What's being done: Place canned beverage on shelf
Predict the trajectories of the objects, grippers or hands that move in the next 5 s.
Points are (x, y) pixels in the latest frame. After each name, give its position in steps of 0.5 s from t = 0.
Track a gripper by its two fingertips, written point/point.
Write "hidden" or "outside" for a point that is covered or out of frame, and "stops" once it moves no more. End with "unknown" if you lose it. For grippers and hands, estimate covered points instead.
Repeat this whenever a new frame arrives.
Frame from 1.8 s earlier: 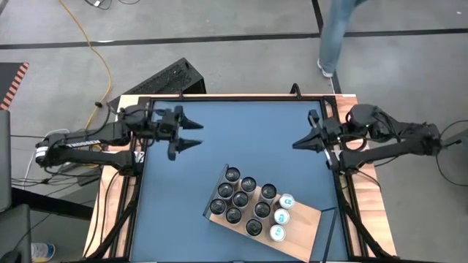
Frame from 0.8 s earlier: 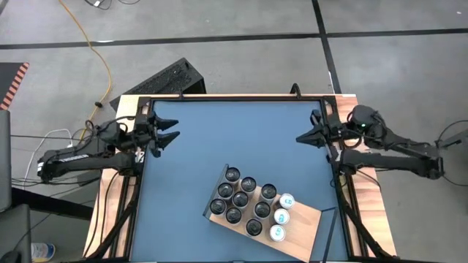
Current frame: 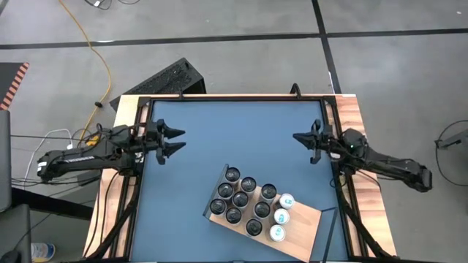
robot's left gripper: (185, 133)/(186, 143) (185, 131)/(186, 141) (184, 136)/(187, 144) (173, 148)/(178, 157) (168, 151)/(173, 160) stops

